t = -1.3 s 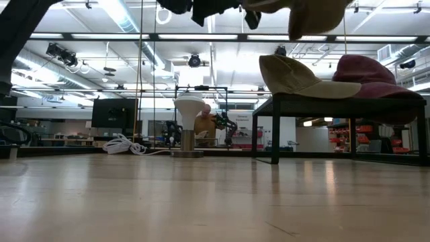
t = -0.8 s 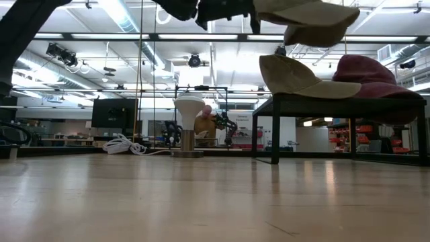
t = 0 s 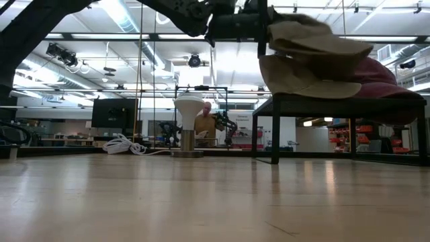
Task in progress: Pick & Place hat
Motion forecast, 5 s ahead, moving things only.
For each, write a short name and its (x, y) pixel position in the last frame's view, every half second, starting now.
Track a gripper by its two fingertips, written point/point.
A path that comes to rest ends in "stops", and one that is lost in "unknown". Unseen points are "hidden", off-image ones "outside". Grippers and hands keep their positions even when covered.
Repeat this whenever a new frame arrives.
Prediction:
tan baseball cap: (318, 44) (314, 56) (311, 66) (310, 72) stops
tan baseball cap: (302, 79) (302, 81) (303, 85) (306, 92) stops
left gripper: (302, 27)/(302, 32) (300, 41)/(298, 45) (289, 45)/(287, 53) (267, 36)/(264, 50) (253, 27)/(253, 41) (245, 22)/(248, 35) (244, 23)/(247, 37) (245, 24)/(247, 37) (230, 14)/(232, 27) (197, 1)/(200, 10) (156, 4)/(161, 12)
right gripper: outside outside (301, 62)/(305, 62) (299, 72)/(303, 72) (299, 71)/(304, 72) (300, 69)/(305, 69) (296, 51)/(300, 56) (289, 16)/(291, 21) (298, 2)/(299, 5) (318, 8)/(319, 11) (345, 17)/(346, 20)

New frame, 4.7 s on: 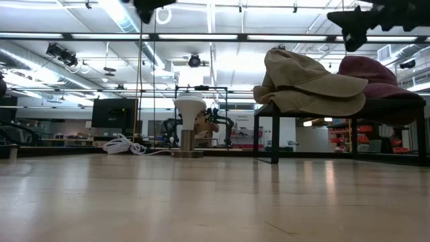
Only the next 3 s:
left gripper: (173, 0)/(177, 1) (145, 7)/(150, 19) (123, 18)/(130, 30) (119, 44)/(125, 55) (116, 70)/(120, 81) (114, 72)/(119, 81) (113, 74)/(118, 81)
right gripper: (327, 14)/(328, 17) (357, 19)/(358, 22) (364, 24)/(365, 28) (371, 38)/(372, 42) (377, 52)/(378, 56) (375, 60)/(376, 63) (374, 65)/(375, 69)

